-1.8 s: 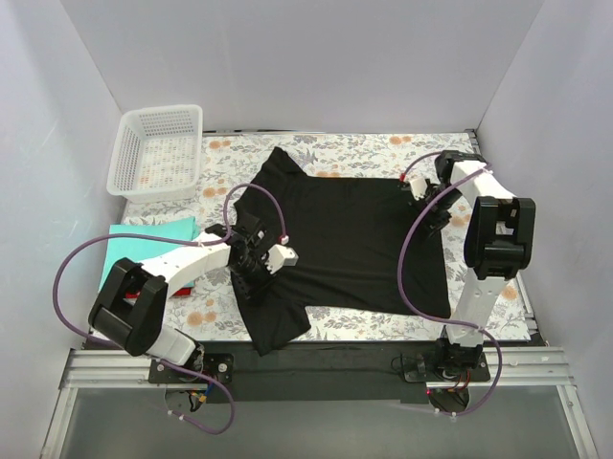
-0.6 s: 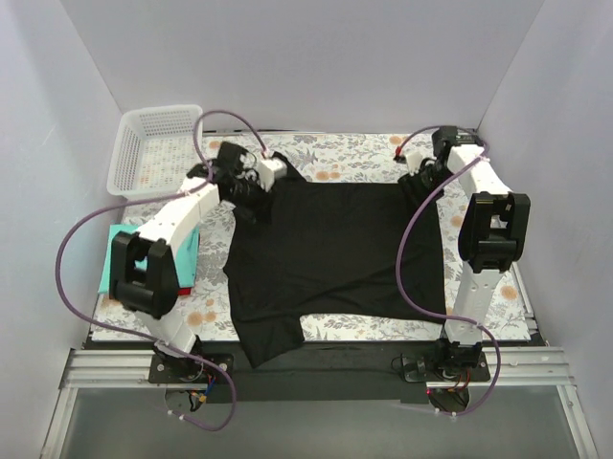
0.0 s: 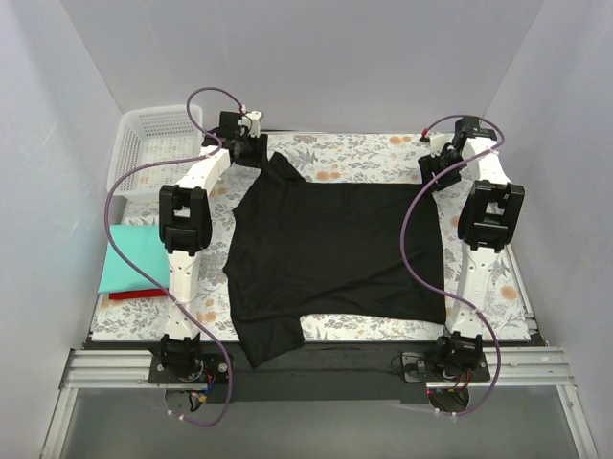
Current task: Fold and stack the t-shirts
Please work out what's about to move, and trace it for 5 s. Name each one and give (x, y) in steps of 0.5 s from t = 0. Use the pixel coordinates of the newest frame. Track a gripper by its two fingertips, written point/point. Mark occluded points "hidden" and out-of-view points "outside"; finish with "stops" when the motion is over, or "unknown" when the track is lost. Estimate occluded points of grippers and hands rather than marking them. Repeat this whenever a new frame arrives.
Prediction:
black t-shirt: (328, 253) (328, 253) (328, 253) (328, 252) (328, 252) (328, 252) (328, 254) (328, 260) (328, 267) stops
robot's left gripper: (256, 162)/(268, 165) (257, 165)/(270, 167) (262, 160)/(274, 162) (276, 159)/(280, 161) (277, 159)/(278, 159) (272, 144)/(274, 145) (266, 158)/(268, 159) (260, 177)/(262, 178) (255, 213)/(256, 214) (254, 225)/(255, 227) (254, 221)/(255, 222)
robot's right gripper: (422, 195)/(436, 190) (420, 189)/(434, 183) (419, 186)/(431, 180) (419, 182)/(419, 182) (419, 182)/(419, 182) (423, 178)/(423, 178) (425, 186)/(425, 186) (424, 203)/(424, 203) (423, 222)/(423, 222) (424, 230)/(424, 230) (427, 227)/(427, 227)

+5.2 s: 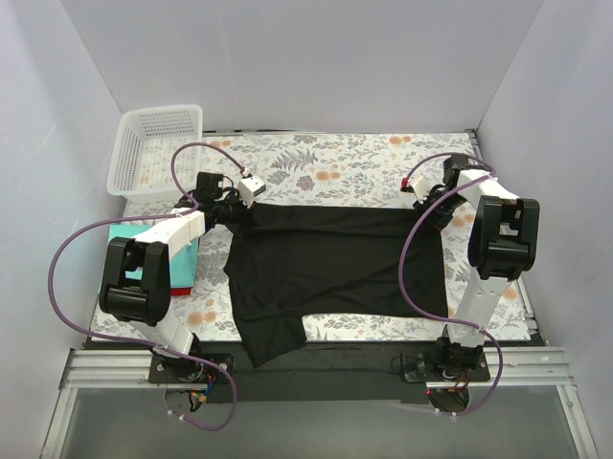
robot's left gripper: (254, 224)/(255, 225) (249, 238)/(252, 243) (262, 209)/(268, 216) (278, 225)/(284, 232) (284, 232)/(284, 233) (283, 260)/(285, 268) (272, 222)/(278, 229) (257, 213)/(264, 216) (246, 198)/(257, 200) (243, 208)/(249, 209) (239, 203)/(247, 204)
robot's right gripper: (427, 233)/(427, 233) (428, 237)/(429, 236) (429, 239)/(429, 239) (428, 241)/(430, 240) (429, 242)/(430, 241) (430, 243)/(431, 241) (431, 242)/(431, 242) (431, 248)/(434, 244) (425, 211)/(431, 205) (424, 225)/(428, 222) (425, 224)/(429, 221)

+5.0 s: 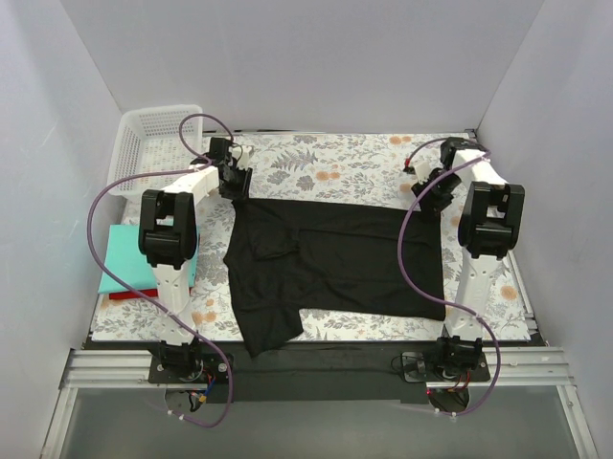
black t-shirt: (329, 264) (332, 241) (332, 234) stops
robot's left gripper: (240, 200)/(247, 201) (244, 181)/(252, 182) (241, 171)/(259, 179) (247, 207)/(262, 215) (248, 212)/(264, 218) (249, 216)/(264, 221) stops
robot's right gripper: (425, 222)/(429, 219) (423, 195)/(431, 189) (435, 181)/(449, 167) (428, 198)/(437, 190) (433, 186)/(442, 181) (436, 193)/(442, 192) (434, 195)/(438, 195) stops

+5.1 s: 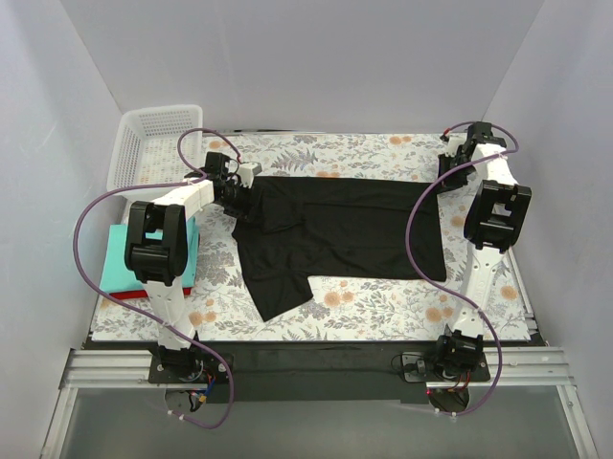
robot's left gripper: (249, 218)/(265, 223) (249, 220)/(265, 224) (249, 219)/(265, 223) (249, 218)/(265, 222) (249, 217)/(265, 222) (249, 218)/(265, 222) (249, 218)/(264, 222) (250, 219)/(265, 223) (246, 228)/(257, 240) (251, 257)/(260, 272) (255, 268)/(263, 285)
robot's right gripper: (436, 192)/(436, 192) (435, 189)/(435, 189) (437, 177)/(437, 177) (427, 194)/(435, 194) (427, 200)/(435, 200) (429, 207)/(430, 207) (435, 192)/(435, 192) (427, 204)/(442, 203) (433, 228)/(444, 218) (424, 281)/(428, 271) (430, 282)/(432, 276)

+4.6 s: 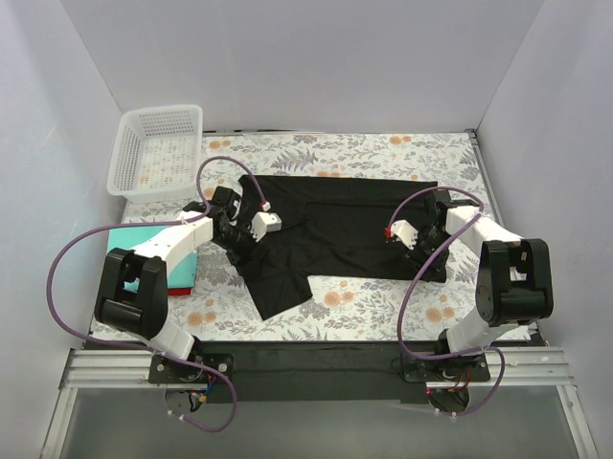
robot's left gripper: (252, 263)/(261, 278) (257, 275)/(264, 292) (257, 279)/(261, 293) (248, 299)/(248, 301) (250, 261)/(251, 262) (253, 233)/(254, 235) (251, 227)/(252, 228) (251, 227)/(252, 229) (251, 226)/(252, 229) (239, 225)/(248, 229) (243, 249)/(256, 248)
robot's right gripper: (426, 280)/(430, 270) (430, 279)/(430, 278) (430, 277)/(430, 277) (433, 287)/(433, 287) (433, 265)/(433, 265) (431, 250)/(431, 250) (427, 242)/(427, 242) (427, 237)/(427, 237) (426, 234)/(426, 233) (422, 229)/(424, 226) (412, 252)/(414, 251)

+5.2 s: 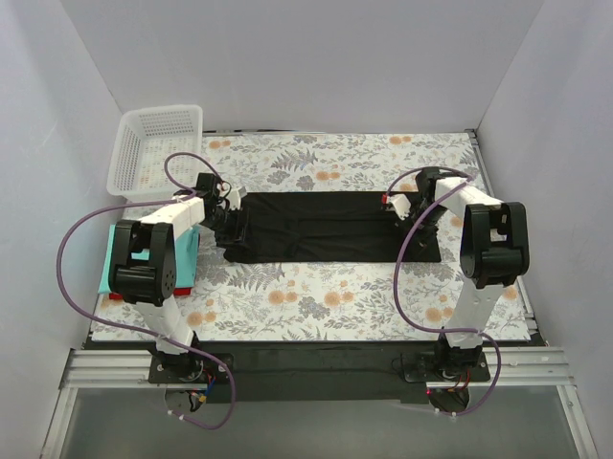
robot's left gripper: (243, 250)/(256, 249) (249, 248)/(252, 248) (260, 213)/(262, 212) (265, 203)/(268, 202) (253, 195)/(261, 192) (274, 229)/(277, 229) (289, 211)/(293, 211) (280, 215)/(287, 216) (277, 211)/(286, 211) (285, 200)/(295, 200) (267, 206)/(279, 207)
robot's right gripper: (413, 256)/(415, 255) (414, 256)/(416, 255) (416, 256)/(417, 255) (416, 256)/(417, 255) (415, 245)/(416, 243) (416, 238)/(417, 237) (416, 238)/(417, 237) (410, 203)/(411, 202) (404, 211)/(405, 210) (408, 218)/(410, 216) (419, 211)/(422, 208)

